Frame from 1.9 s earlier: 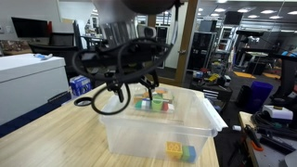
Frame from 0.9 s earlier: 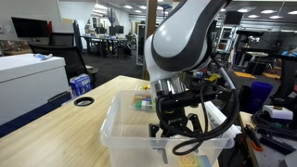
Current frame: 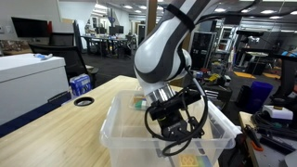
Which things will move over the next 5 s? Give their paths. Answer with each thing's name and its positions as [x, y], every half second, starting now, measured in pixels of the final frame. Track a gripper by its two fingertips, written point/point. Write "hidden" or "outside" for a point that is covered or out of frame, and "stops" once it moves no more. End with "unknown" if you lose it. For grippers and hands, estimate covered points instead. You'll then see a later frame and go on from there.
yellow toy block: [187, 162] [187, 161] [176, 154] [170, 117] [165, 75] [164, 58] [165, 62] [161, 72] [158, 80] [157, 84] [157, 83]
gripper: [202, 153]/[176, 165] [197, 157]/[181, 165] [186, 150]/[170, 159] [177, 109]/[160, 116] [173, 69]/[158, 73] [171, 57]/[160, 59] [172, 63]/[162, 64] [166, 73]/[158, 74] [163, 80]/[155, 81] [164, 85]/[156, 86] [163, 83]/[156, 85]

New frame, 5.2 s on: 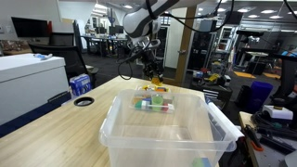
large clear plastic bin: [167, 134] [167, 134] [167, 134] [167, 134] [167, 134] [169, 134] [174, 134] [179, 134] [180, 135] [174, 135] [148, 135]
yellow toy block: [157, 81] [156, 81] [157, 86] [157, 88] [157, 88] [157, 88] [157, 88] [157, 88] hidden [157, 88] [157, 88]
green and blue toy block: [201, 164] [201, 164] [201, 164] [201, 164] [201, 164] [204, 163] [210, 162] [216, 160] [217, 160] [212, 160] [191, 160]
gripper: [162, 82]/[155, 83] [161, 81]/[155, 82] [163, 86]/[156, 87] [161, 85]/[151, 87] [149, 73]/[132, 76] [140, 101]/[113, 102] [151, 122]/[121, 123] [144, 100]/[113, 103] [169, 100]/[140, 109] [171, 120]/[147, 133] [145, 124]/[120, 138]

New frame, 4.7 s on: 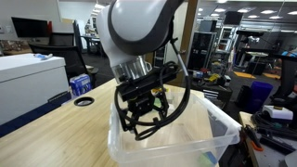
large clear plastic bin: [169, 135] [140, 135] [137, 135] [137, 135] [137, 135] [139, 135] [142, 135] stops
green and blue toy block: [208, 160] [184, 160] [182, 159] [182, 159] [182, 159] [184, 158] [187, 158] stops
gripper: [163, 123]/[140, 137] [138, 123]/[112, 138] [143, 128]/[118, 142] [151, 141]/[127, 156] [168, 145]/[139, 153] [183, 144]/[155, 149] [191, 149]/[163, 154] [182, 156]/[153, 160] [170, 158]/[141, 164] [175, 148]/[144, 158] [188, 151]/[159, 160]

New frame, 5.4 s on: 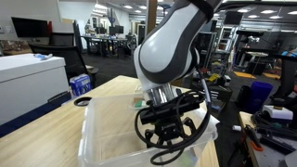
green and blue toy block: [187, 158] [176, 157] [167, 150] [166, 149] [166, 149] [167, 148] [167, 148] [167, 148] [167, 148] [167, 149] [171, 152]
gripper: [192, 155]/[164, 163] [181, 155]/[154, 162] [160, 143]/[133, 149] [160, 140]/[133, 148] [176, 152]/[148, 160] [181, 154]/[154, 160] [181, 154]/[154, 159] [178, 151]/[151, 155] [180, 150]/[153, 153] [184, 147]/[158, 149] [181, 153]/[167, 154]

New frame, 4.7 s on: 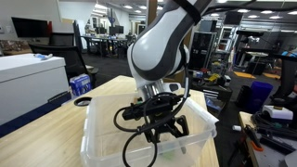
green and blue toy block: [168, 151] [172, 152] [172, 143] [173, 107] [174, 70] [175, 52] [169, 52] [158, 58] [151, 70] [149, 79] [150, 84]
gripper: [184, 151]/[163, 152] [179, 152]/[168, 152] [177, 145]/[166, 145] [179, 117]/[166, 119] [181, 70]/[168, 73] [182, 50]/[172, 52] [174, 52]/[166, 53] [161, 58]/[154, 58] [155, 71]/[148, 72] [152, 82]/[145, 83] [152, 86]/[145, 87]

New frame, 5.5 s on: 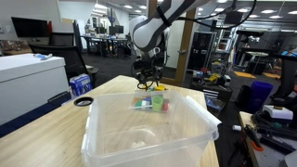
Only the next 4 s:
large clear plastic bin: [147, 134] [147, 134] [147, 134] [147, 134] [143, 133] [127, 128] [120, 123] stops
gripper: [157, 87]/[148, 89] [155, 67]/[138, 70] [160, 72]/[139, 79] [157, 110]/[133, 121] [130, 131]/[114, 134] [106, 118]/[101, 115] [108, 106]/[109, 101] [112, 89]/[106, 89] [139, 42]/[122, 54]

